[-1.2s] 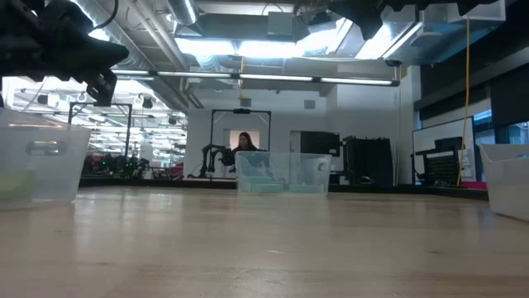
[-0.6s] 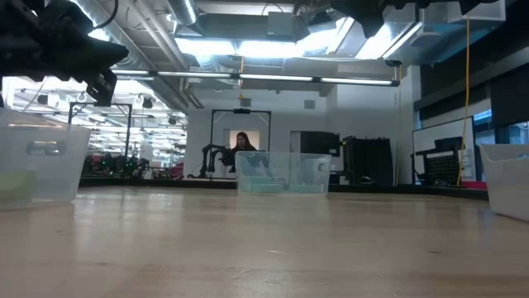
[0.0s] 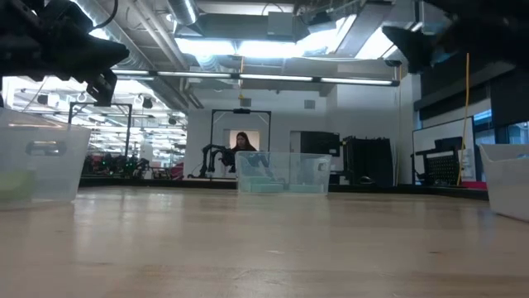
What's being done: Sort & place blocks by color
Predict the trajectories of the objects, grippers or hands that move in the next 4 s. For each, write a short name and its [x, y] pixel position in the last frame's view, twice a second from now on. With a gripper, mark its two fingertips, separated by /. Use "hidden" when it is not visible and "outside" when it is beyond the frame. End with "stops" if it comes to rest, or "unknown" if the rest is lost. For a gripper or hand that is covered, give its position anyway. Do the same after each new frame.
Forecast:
robot's right gripper: outside/[378, 28] [426, 40]/[400, 69] [425, 65]/[405, 89] stops

